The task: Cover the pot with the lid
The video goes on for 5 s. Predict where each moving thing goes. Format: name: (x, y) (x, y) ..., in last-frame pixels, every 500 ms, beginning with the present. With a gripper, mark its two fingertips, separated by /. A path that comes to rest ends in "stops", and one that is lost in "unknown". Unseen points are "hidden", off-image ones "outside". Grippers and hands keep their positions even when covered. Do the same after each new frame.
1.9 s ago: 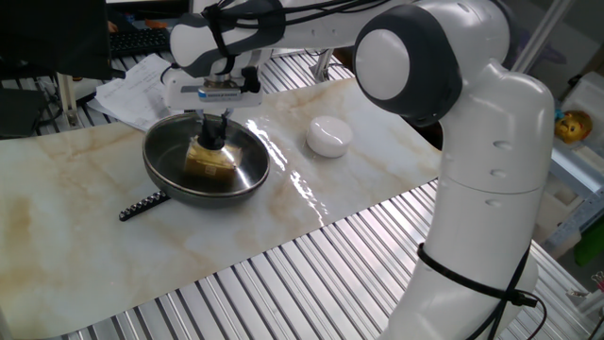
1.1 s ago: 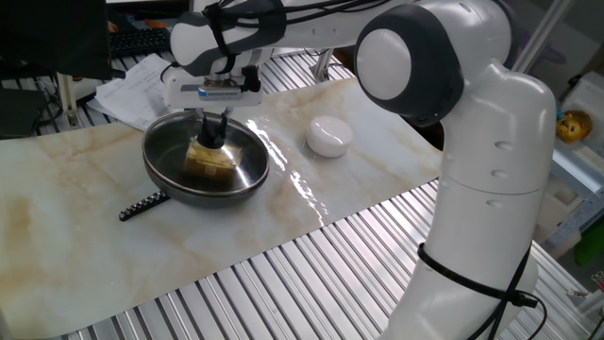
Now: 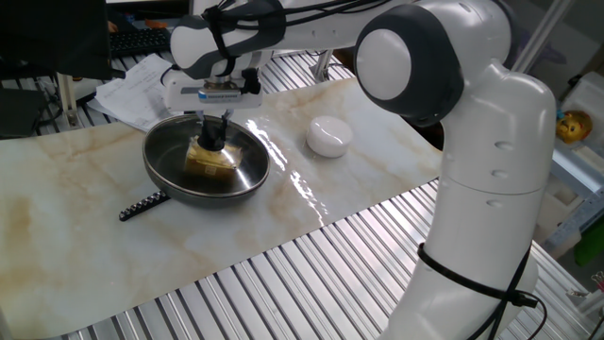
robot gripper: (205, 141)/(221, 141) (205, 141)/(221, 141) (205, 142)/(221, 142) (205, 143)/(221, 143) (205, 143)/(221, 143) (205, 143)/(221, 143) (205, 143)/(222, 143) (198, 143)/(228, 142) (192, 143)/(232, 141) (194, 139)/(234, 137) (200, 123)/(242, 121)

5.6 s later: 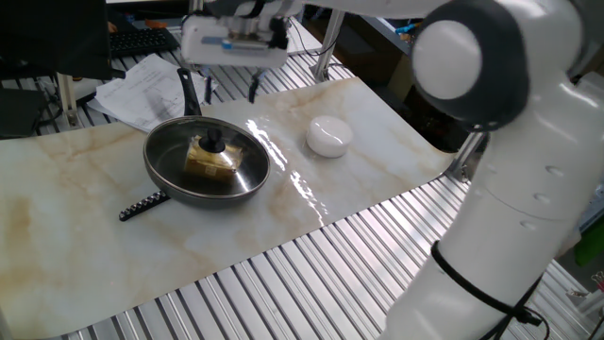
robot gripper: (207, 103)/(251, 102) (220, 106)/(261, 103) (233, 110)/(272, 105) (246, 114)/(282, 106) (256, 112)/(276, 108) (263, 111)/(270, 109) (266, 110)/(271, 109) (273, 108)/(279, 107) stops

